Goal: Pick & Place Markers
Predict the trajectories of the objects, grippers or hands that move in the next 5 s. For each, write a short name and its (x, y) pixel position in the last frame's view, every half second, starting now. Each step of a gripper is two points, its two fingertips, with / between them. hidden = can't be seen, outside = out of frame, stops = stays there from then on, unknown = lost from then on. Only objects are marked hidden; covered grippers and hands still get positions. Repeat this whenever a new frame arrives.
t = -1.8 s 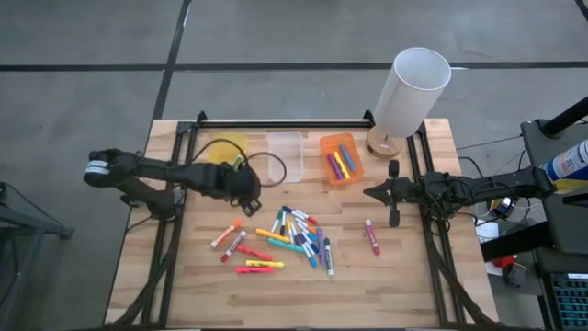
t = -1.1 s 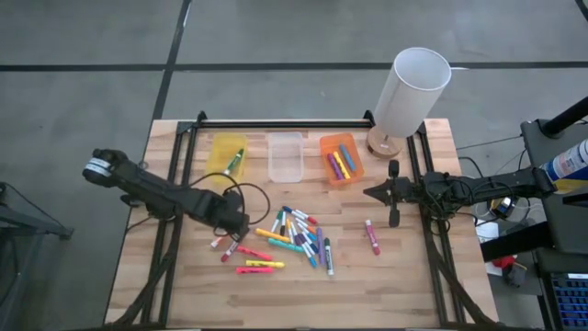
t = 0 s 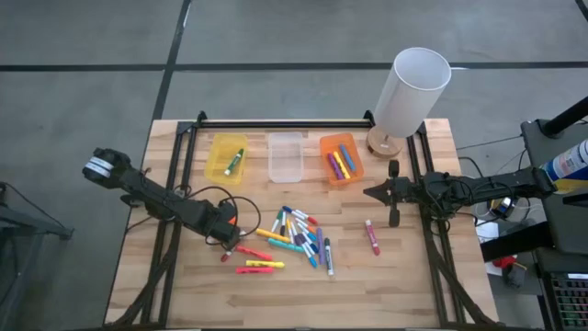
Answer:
orange-capped thick marker: (223, 233) hidden hidden hidden (227, 157) (226, 159) (226, 161) (226, 161) hidden (226, 161) (226, 161)
robot's left gripper: (225, 226)/(227, 229) (225, 218)/(226, 220) (224, 170)/(226, 172) (224, 149)/(226, 150) (227, 147)/(230, 148) (227, 155)/(230, 156) (223, 153)/(230, 156) (226, 162)/(233, 165) (240, 193)/(246, 198) (245, 219)/(250, 225) (243, 227)/(248, 233)

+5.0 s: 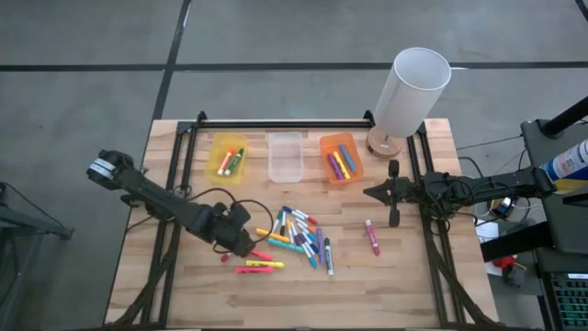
red-capped thick marker: (233, 246) (233, 246) (232, 245) (225, 240) hidden (213, 169) (224, 156) (229, 159) (231, 162) stops
robot's left gripper: (243, 227)/(248, 233) (238, 230)/(243, 236) (237, 233)/(241, 238) (231, 220)/(233, 222) (223, 183)/(226, 185) (221, 149)/(225, 150) (224, 141)/(227, 142) (230, 150)/(233, 151) (229, 147)/(236, 150) (226, 140)/(234, 144) (243, 160)/(249, 166)

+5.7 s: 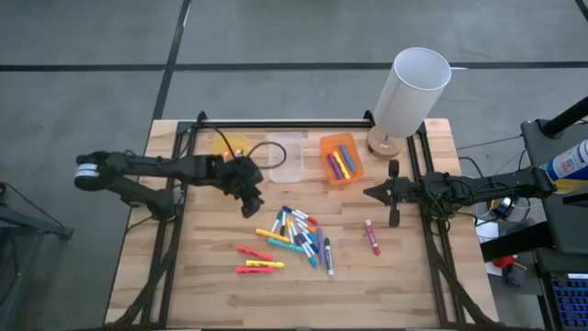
robot's left gripper: (261, 194)/(263, 202) (258, 213)/(260, 222) (253, 220)/(255, 228) (254, 219)/(255, 228) (241, 211)/(241, 219) (236, 208)/(234, 217) stops
robot's right gripper: (363, 192)/(363, 192) (363, 192)/(363, 192) (363, 192)/(363, 192) (363, 192)/(363, 192) (363, 192)/(363, 192) (363, 191)/(363, 191) (364, 185)/(364, 185) (352, 222)/(354, 221) (370, 231)/(375, 228) (368, 243)/(373, 239) (365, 240)/(367, 239)

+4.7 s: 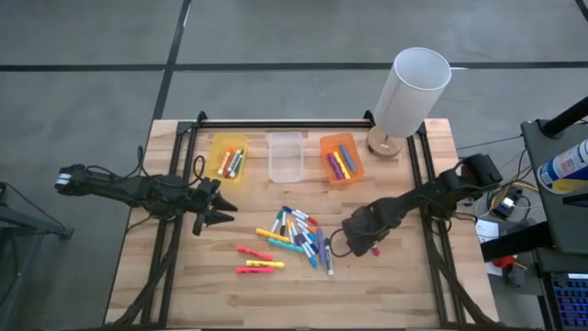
pink thick marker: (372, 237) (361, 227) (326, 216) (292, 205) (272, 204) (267, 203) (267, 204) (260, 198) (233, 169) (219, 154) (222, 153)
robot's left gripper: (236, 210)/(234, 218) (236, 210)/(234, 218) (244, 197)/(242, 206) (253, 188)/(252, 198) (267, 190)/(267, 199) (269, 194)/(268, 204) (268, 199)/(268, 202) (265, 199)/(264, 202) (234, 162)/(236, 164) (224, 148)/(227, 149) (222, 146)/(225, 147)
robot's right gripper: (367, 244)/(372, 240) (355, 233)/(356, 231) (310, 214)/(312, 212) (286, 205)/(287, 203) (270, 208)/(270, 205) (266, 206)/(266, 204) (266, 206)/(267, 203) (277, 210)/(279, 203) (283, 211)/(286, 204) (284, 215)/(286, 208) (284, 215)/(286, 209)

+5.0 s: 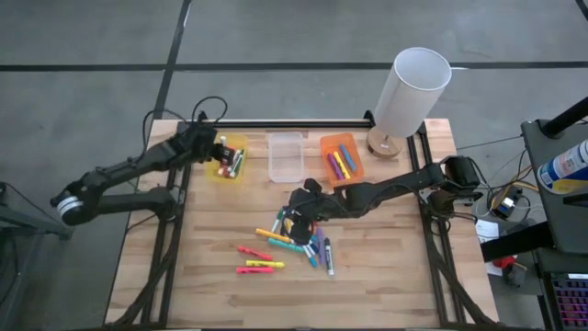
teal highlighter: (286, 246) (286, 246) (286, 246) (286, 246) (286, 246) (286, 246) (286, 246) (286, 246) (285, 246) (279, 252) (276, 257)
purple highlighter: (321, 246) (321, 246) (321, 246) (321, 246) hidden hidden hidden hidden (317, 246) (311, 250) (308, 252)
light blue-capped thin marker: (310, 256) (310, 256) (310, 256) (310, 256) (310, 256) (310, 256) (310, 256) (310, 256) (308, 256) (299, 261) (294, 265)
dark blue-capped thin marker: (311, 244) (311, 244) (311, 244) (311, 244) (311, 244) (311, 244) (311, 244) (311, 244) (310, 244) (302, 245) (298, 246)
purple-capped thin marker: (307, 245) (307, 245) (307, 245) (307, 245) (307, 245) (307, 245) (307, 245) (307, 245) (305, 245) (297, 249) (293, 252)
robot's left gripper: (222, 146)/(225, 147) (226, 150)/(229, 151) (220, 148)/(226, 150) (232, 150)/(237, 153) (244, 159)/(247, 164) (250, 166)/(253, 172) (250, 167)/(253, 172) (250, 169)/(252, 174) (244, 164)/(246, 170) (243, 165)/(244, 171) (246, 172)/(245, 178)
robot's right gripper: (284, 215)/(286, 209) (285, 214)/(287, 208) (285, 214)/(287, 209) (303, 229)/(305, 226) (324, 250)/(326, 247) (328, 254)/(330, 252) (333, 257)/(335, 255) (329, 263)/(336, 259) (326, 270)/(332, 265) (332, 261)/(334, 260) (323, 238)/(325, 236)

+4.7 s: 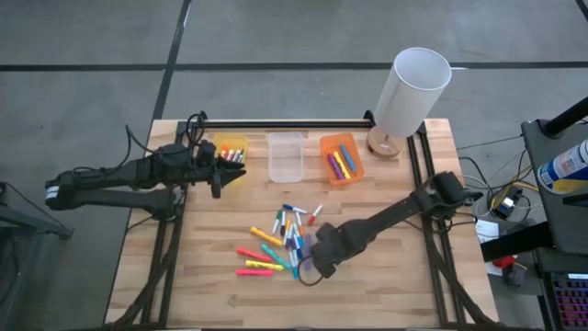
dark green-capped thick marker: hidden (301, 215) (293, 209) (288, 206) (282, 198) (275, 186) (272, 175) (273, 172) (272, 171) (271, 171) (246, 159)
robot's left gripper: (243, 165)/(245, 170) (247, 173)/(245, 180) (250, 173)/(248, 179) (250, 177)/(247, 184) (250, 177)/(247, 183) (251, 176)/(248, 183) (258, 170)/(255, 177) (274, 168)/(272, 175) (276, 171)/(275, 175) (274, 171)/(273, 174) (239, 156)/(242, 159)
robot's right gripper: (334, 254)/(335, 253) (310, 228)/(311, 225) (296, 217)/(297, 215) (291, 216)/(292, 214) (285, 213)/(286, 210) (275, 196)/(276, 194) (272, 185)/(273, 183) (272, 184)/(273, 182) (272, 183)/(273, 180) (277, 196)/(279, 187) (284, 203)/(286, 195)

